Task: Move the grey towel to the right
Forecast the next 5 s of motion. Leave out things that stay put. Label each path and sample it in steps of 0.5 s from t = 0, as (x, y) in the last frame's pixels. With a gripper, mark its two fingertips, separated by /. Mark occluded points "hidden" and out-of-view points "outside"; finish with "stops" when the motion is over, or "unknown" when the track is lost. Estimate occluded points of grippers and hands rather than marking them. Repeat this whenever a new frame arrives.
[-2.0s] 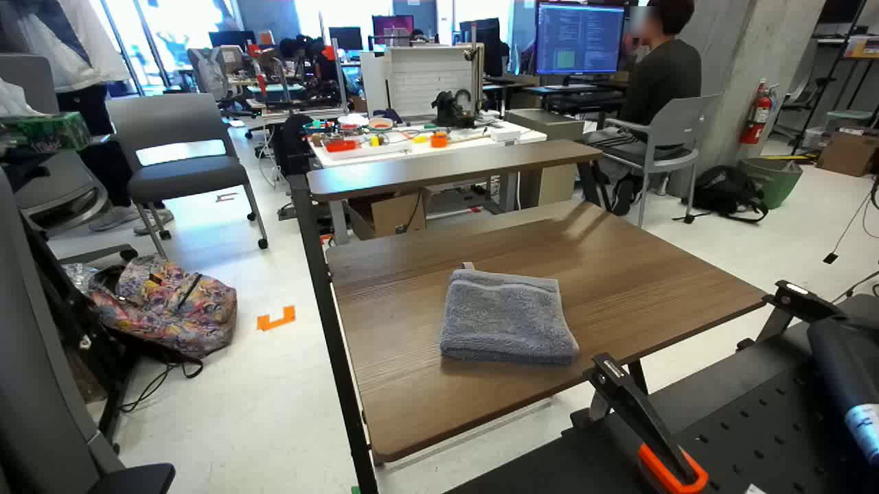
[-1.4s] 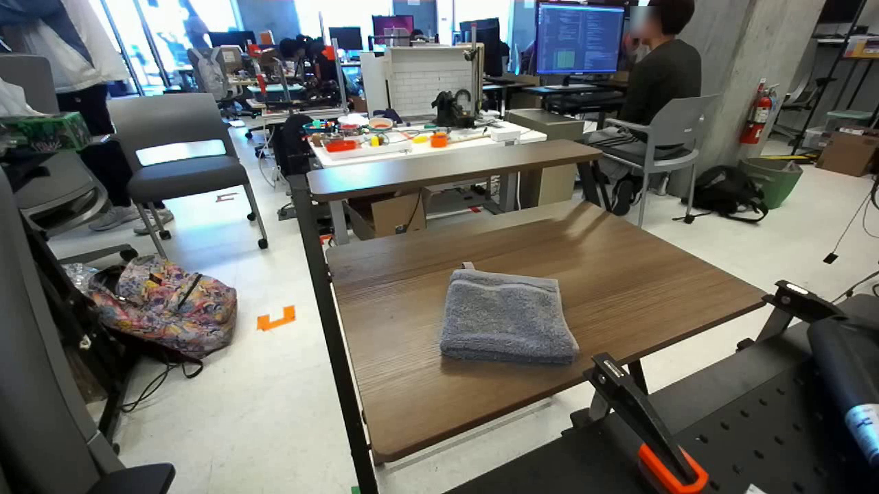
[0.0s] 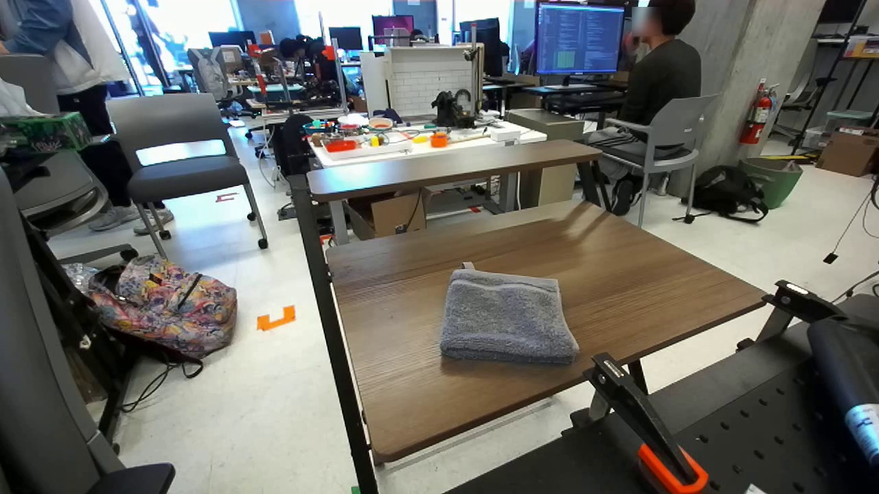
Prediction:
gripper: outside outside outside outside (662, 71)/(551, 85) (615, 184)/(528, 194) (607, 186)/(521, 196) (613, 204)/(528, 215) (613, 245)/(531, 257) (586, 267)/(512, 277) (569, 282)/(500, 292)

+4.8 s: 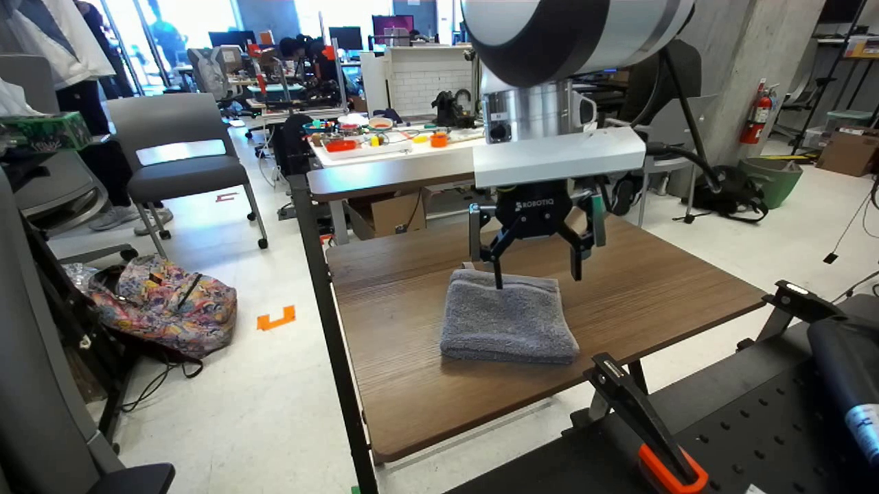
grey towel: (507, 317) (507, 317) (507, 317) (507, 317) (507, 317) (507, 317) (514, 310) (521, 302) (531, 294) (556, 273) (571, 259)
gripper: (574, 277)/(503, 286) (556, 286)/(491, 293) (546, 295)/(486, 299) (543, 286)/(485, 284) (549, 277)/(492, 273) (542, 292)/(485, 291) (530, 302)/(471, 303) (537, 300)/(481, 303) (550, 286)/(497, 290) (579, 268)/(529, 268) (601, 250)/(553, 246)

